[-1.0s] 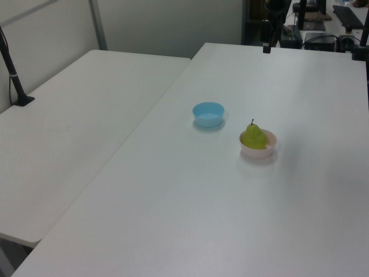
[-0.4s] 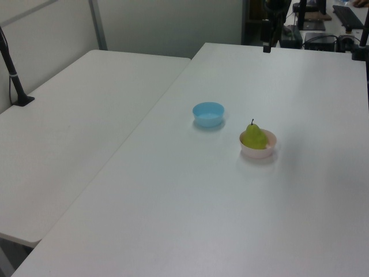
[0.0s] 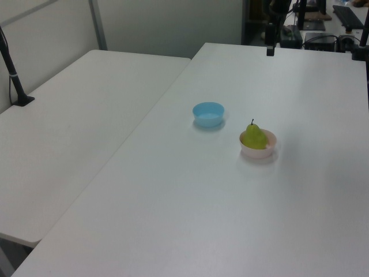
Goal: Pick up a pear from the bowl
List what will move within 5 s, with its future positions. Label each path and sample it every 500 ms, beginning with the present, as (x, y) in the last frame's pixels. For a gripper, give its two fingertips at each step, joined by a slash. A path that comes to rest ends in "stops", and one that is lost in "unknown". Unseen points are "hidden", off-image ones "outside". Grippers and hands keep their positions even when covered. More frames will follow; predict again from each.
green pear: (254, 138) (254, 138) (254, 138) (254, 138) (254, 138) (254, 138) (255, 134) (259, 117) (264, 97) (270, 90) (273, 96)
gripper: (276, 43)/(270, 56) (273, 66)/(272, 80) (265, 98)/(267, 112) (260, 118)/(260, 133) (258, 129)/(258, 143) (257, 134)/(257, 145) (257, 131)/(257, 142) (263, 113)/(263, 124) (267, 93)/(266, 102) (274, 85)/(273, 93) (276, 93)/(274, 101)

